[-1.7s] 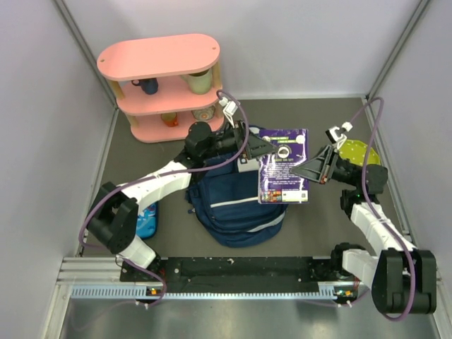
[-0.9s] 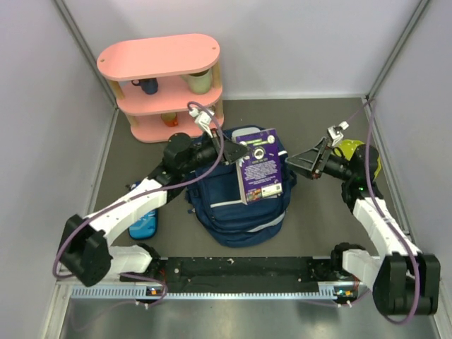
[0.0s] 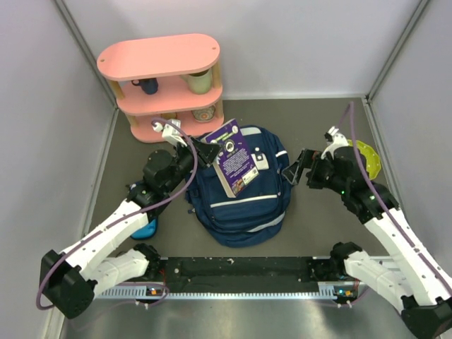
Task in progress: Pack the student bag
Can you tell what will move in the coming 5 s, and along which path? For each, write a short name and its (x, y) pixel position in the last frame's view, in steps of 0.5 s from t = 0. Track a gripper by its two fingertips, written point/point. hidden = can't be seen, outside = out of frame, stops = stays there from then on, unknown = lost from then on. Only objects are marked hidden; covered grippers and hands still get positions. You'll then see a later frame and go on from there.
purple book: (232, 157) (238, 156) (243, 155) (249, 155) (299, 157) (325, 171) (326, 174) (329, 179) (332, 188) (294, 191) (263, 185)
navy blue backpack: (239, 185) (239, 185) (239, 185) (239, 185) (239, 185) (239, 185) (239, 185) (239, 185) (241, 177) stops
robot's left gripper: (219, 145)/(221, 144) (222, 144)/(223, 144) (227, 145)/(228, 144) (228, 143)/(228, 143) (224, 159)/(240, 164) (248, 216)/(258, 235) (251, 224)/(260, 240) (256, 218)/(256, 218) (251, 159)/(251, 159) (250, 149)/(250, 149) (253, 153)/(253, 153)
robot's right gripper: (284, 171)/(306, 174) (259, 185)/(267, 193) (250, 175)/(255, 183) (250, 171)/(250, 172) (294, 171)/(295, 172) (318, 185)/(320, 187) (318, 187)/(320, 189) (319, 191)/(321, 193) (329, 200)/(331, 202) (290, 204)/(292, 206) (263, 197)/(264, 199)

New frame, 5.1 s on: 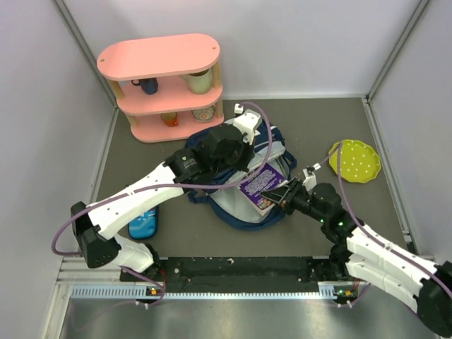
purple book: (260, 184) (256, 177) (247, 163) (249, 168) (249, 169) (249, 168) (249, 168) (249, 168) hidden hidden hidden
robot's left gripper: (253, 154)/(253, 154) (253, 156)/(253, 156) (254, 160)/(254, 160) (255, 161)/(255, 161) (256, 162)/(256, 162) (258, 164)/(258, 164) (254, 164)/(254, 164) stops
robot's right gripper: (260, 195)/(261, 196) (256, 188)/(257, 190) (245, 174)/(246, 176) (247, 186)/(257, 196) (252, 189)/(252, 189) (242, 180)/(243, 181) (249, 189)/(255, 194) (257, 189)/(267, 199) (252, 183)/(252, 184) (239, 170)/(240, 171) (259, 174)/(267, 183)

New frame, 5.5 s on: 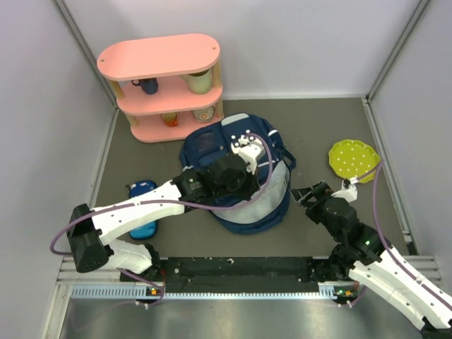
robot's left gripper: (258, 187)/(258, 187) (257, 203)/(257, 203) (254, 201)/(254, 201) (253, 195)/(253, 195) (253, 195)/(253, 195) (254, 198)/(254, 198) (257, 207)/(257, 207) (264, 217)/(264, 217) (259, 210)/(272, 222) (280, 185)/(296, 195) (283, 198)/(288, 201)
robot's right gripper: (291, 190)/(302, 202) (292, 197)/(305, 209) (291, 199)/(302, 210) (273, 198)/(284, 206) (271, 202)/(278, 206) (278, 205)/(278, 205) (283, 209)/(283, 209) (286, 209)/(286, 209) (292, 202)/(300, 209) (309, 197)/(317, 205) (305, 197)/(313, 206)

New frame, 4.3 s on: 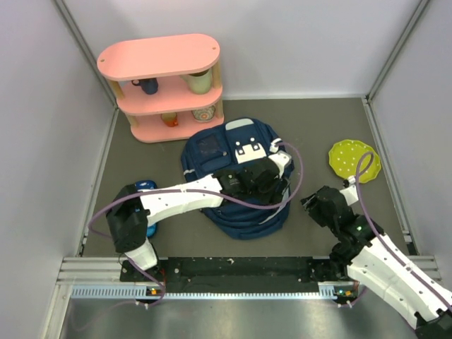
navy blue backpack: (237, 178) (237, 178) (237, 178) (237, 178) (237, 178) (238, 178) (239, 178) (244, 176) (248, 173) stops
robot's left gripper: (265, 191)/(281, 201) (282, 195)/(293, 202) (280, 197)/(280, 197) (280, 201)/(280, 201) (272, 197)/(287, 208) (251, 180)/(272, 190) (194, 184)/(219, 186) (185, 186)/(210, 188) (191, 194)/(214, 194) (202, 203)/(222, 199) (207, 200)/(221, 195)
robot's right gripper: (302, 201)/(310, 209) (307, 195)/(315, 204) (304, 199)/(311, 207) (303, 200)/(310, 209) (303, 200)/(312, 210) (296, 205)/(306, 216) (273, 211)/(288, 222) (287, 204)/(287, 204) (300, 168)/(305, 171) (281, 191)/(298, 195) (257, 226)/(280, 222)

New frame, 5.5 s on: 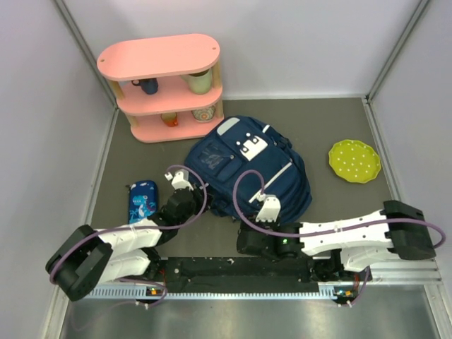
robot's left gripper: (211, 197)/(213, 197) (213, 199)/(213, 199) (213, 201)/(213, 201) (213, 201)/(213, 201) (214, 202)/(214, 201) (214, 202)/(214, 202) (213, 201)/(214, 201) (206, 199)/(207, 199) (195, 198)/(210, 195) (216, 228)/(230, 225) (230, 226)/(244, 221)
robot's right gripper: (240, 231)/(259, 231) (227, 227)/(242, 228) (228, 223)/(238, 223) (237, 218)/(239, 218) (233, 217)/(242, 217) (242, 215)/(243, 215) (249, 219)/(249, 219) (256, 231)/(256, 231) (255, 236)/(255, 236) stops

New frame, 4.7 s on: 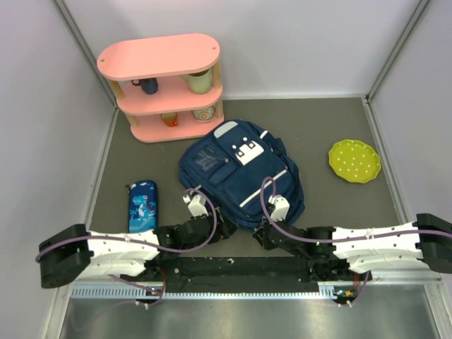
navy blue backpack: (242, 175) (242, 175) (241, 176) (235, 178) (231, 179) (230, 179) (229, 180) (226, 182) (223, 185) stops
robot's left gripper: (223, 231)/(238, 226) (236, 225)/(248, 219) (243, 223)/(244, 223) (210, 214)/(210, 214) (189, 224)/(205, 215) (210, 237)/(227, 228) (224, 231)/(236, 222) (210, 227)/(210, 227) (193, 229)/(195, 227) (193, 215)/(217, 216) (234, 211)/(252, 230)
robot's right gripper: (254, 234)/(254, 234) (254, 236)/(254, 236) (255, 236)/(255, 236) (261, 233)/(261, 233) (263, 235)/(263, 235) (261, 235)/(261, 235) (262, 234)/(262, 234) (260, 228)/(260, 228) (270, 222)/(270, 222) stops

